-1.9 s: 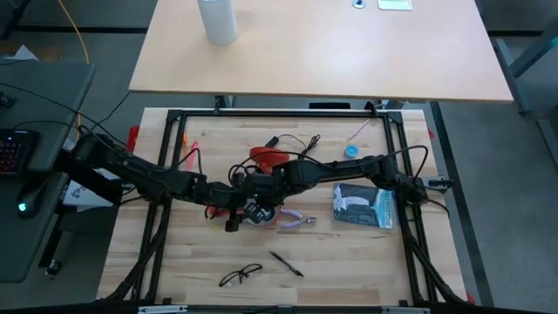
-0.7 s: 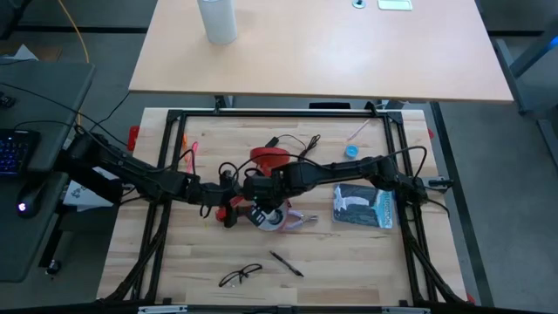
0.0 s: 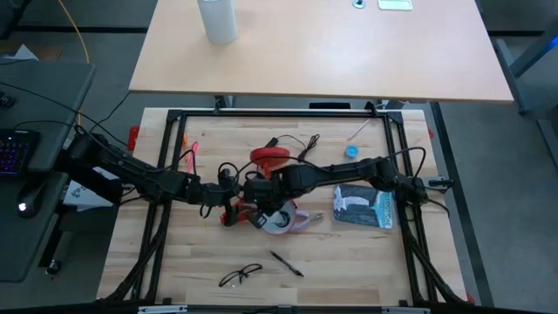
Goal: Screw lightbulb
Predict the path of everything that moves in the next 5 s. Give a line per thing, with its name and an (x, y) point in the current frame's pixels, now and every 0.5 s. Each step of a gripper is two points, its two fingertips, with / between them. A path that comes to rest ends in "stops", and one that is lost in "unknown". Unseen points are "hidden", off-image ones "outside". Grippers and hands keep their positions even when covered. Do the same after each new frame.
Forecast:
red desk lamp: (263, 192) (264, 192) (265, 193) (267, 193) (264, 209) (253, 223) (250, 220) (250, 220) (250, 220) (252, 219) (258, 214)
black eyeglasses: (241, 275) (241, 275) (241, 275) (241, 275) (241, 275) (220, 283) stops
robot's left gripper: (248, 191)/(251, 206) (245, 195)/(247, 210) (238, 203)/(238, 204) (244, 209)/(244, 209) (243, 208)/(243, 208) (244, 203)/(244, 203) (251, 191)/(251, 191) (246, 191)/(246, 191) (226, 217)/(226, 217) (224, 232)/(224, 232) (233, 234)/(233, 234)
robot's right gripper: (264, 210)/(264, 210) (264, 210)/(264, 210) (264, 210)/(264, 210) (269, 211)/(269, 211) (275, 221)/(275, 221) (274, 218)/(274, 218) (279, 212)/(279, 212) (267, 250)/(267, 250) (274, 307)/(274, 307) (261, 301)/(261, 301) (254, 281)/(254, 281)

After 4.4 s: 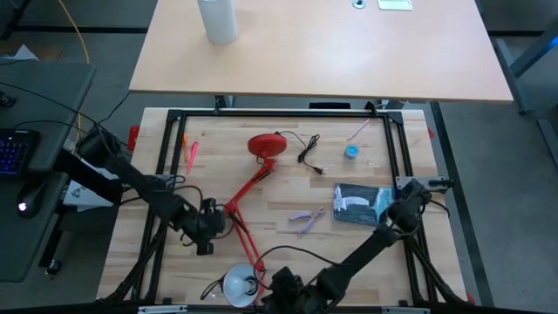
red desk lamp: (250, 220) (257, 215) (264, 210) (270, 205) (276, 202) (281, 199) (286, 195) (288, 194) (286, 195) (281, 199) (278, 201)
robot's left gripper: (222, 231)/(222, 231) (231, 235)/(231, 235) (243, 226)/(243, 226) (256, 215)/(256, 215) (262, 204)/(262, 204) (261, 203)/(261, 203) (254, 227)/(254, 227) (283, 198)/(283, 198) (277, 194)/(277, 194) (262, 199)/(262, 199) (266, 197)/(266, 197)
robot's right gripper: (263, 300)/(263, 300) (254, 286)/(254, 286) (261, 270)/(261, 270) (293, 266)/(293, 266) (296, 306)/(296, 306) (263, 276)/(263, 276) (290, 284)/(290, 284) (300, 290)/(300, 290) (300, 284)/(300, 284) (306, 272)/(306, 272) (312, 261)/(312, 261)

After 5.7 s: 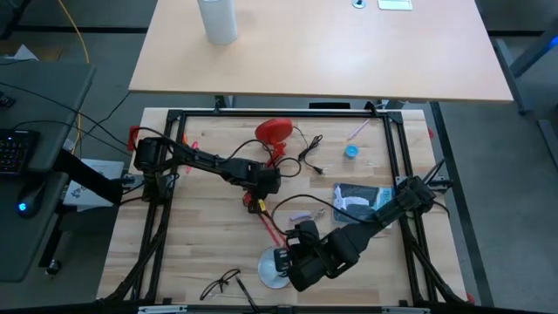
red desk lamp: (270, 203) (270, 203) (270, 203) (278, 202) (286, 198) (293, 194) (295, 194) (296, 194) (290, 195) (274, 199) (259, 203)
bundled black power cord: (309, 151) (309, 151) (309, 151) (309, 151) (309, 151) (309, 151) (309, 151) (309, 151) (305, 148) (295, 142) (286, 136)
robot's left gripper: (265, 192)/(265, 192) (266, 189)/(266, 189) (281, 177)/(281, 177) (249, 176)/(249, 176) (256, 188)/(256, 188) (268, 194)/(268, 194) (262, 210)/(262, 210) (294, 180)/(294, 180) (302, 154)/(302, 154) (280, 147)/(280, 147) (263, 159)/(263, 159)
robot's right gripper: (290, 252)/(290, 252) (289, 261)/(289, 261) (281, 264)/(281, 264) (295, 266)/(295, 266) (321, 260)/(321, 260) (328, 254)/(328, 254) (327, 252)/(327, 252) (326, 252)/(326, 252) (319, 248)/(319, 248) (314, 244)/(314, 244) (317, 240)/(317, 240)

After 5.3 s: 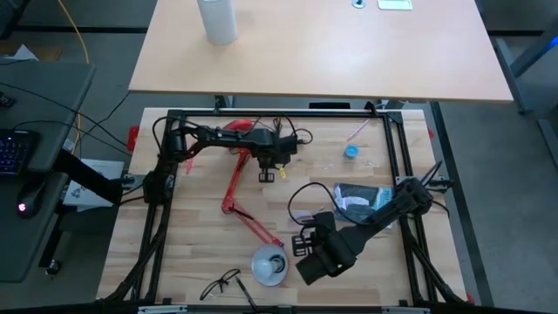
red desk lamp: (250, 205) (250, 205) (251, 205) (257, 202) (266, 197) (269, 193) (274, 190) (282, 189) (285, 187) stops
robot's left gripper: (268, 162)/(268, 162) (274, 144)/(274, 144) (268, 120)/(268, 120) (245, 101)/(245, 101) (244, 111)/(244, 111) (241, 142)/(241, 142) (240, 156)/(240, 156) (246, 174)/(246, 174) (258, 174)/(258, 174) (255, 205)/(255, 205) (263, 210)/(263, 210)
robot's right gripper: (318, 236)/(318, 236) (276, 259)/(276, 259) (282, 269)/(282, 269) (300, 261)/(300, 261) (315, 247)/(315, 247) (317, 234)/(317, 234) (322, 239)/(322, 239) (334, 247)/(334, 247) (368, 224)/(368, 224) (307, 265)/(307, 265) (329, 253)/(329, 253)

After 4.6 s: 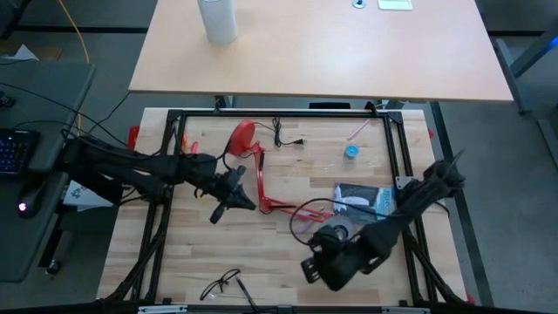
robot's left gripper: (255, 208)/(255, 208) (264, 211)/(264, 211) (271, 206)/(271, 206) (272, 206)/(272, 206) (272, 205)/(272, 205) (272, 204)/(272, 204) (273, 196)/(273, 196) (276, 183)/(276, 183) stops
robot's right gripper: (311, 264)/(311, 264) (328, 258)/(328, 258) (333, 251)/(333, 251) (331, 252)/(331, 252) (335, 246)/(335, 246) (341, 239)/(341, 239) (341, 235)/(341, 235) (337, 245)/(341, 241) (334, 245)/(346, 236) (336, 240)/(347, 231) (339, 241)/(350, 231)

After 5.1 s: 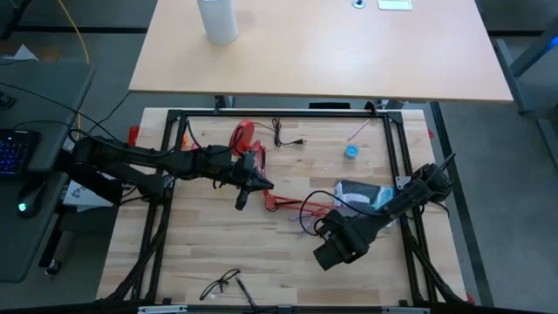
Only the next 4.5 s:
robot's left gripper: (274, 186)/(274, 186) (274, 186)/(274, 186) (274, 187)/(274, 187) (298, 184)/(298, 184) (321, 209)/(321, 209) (337, 200)/(337, 200) (338, 204)/(338, 204) (343, 207)/(343, 207) stops
robot's right gripper: (340, 239)/(351, 229) (344, 230)/(350, 226) (344, 223)/(344, 223) (365, 215)/(365, 215) (361, 240)/(361, 240) (347, 236)/(347, 236) (345, 240)/(345, 240) (346, 234)/(346, 234) stops

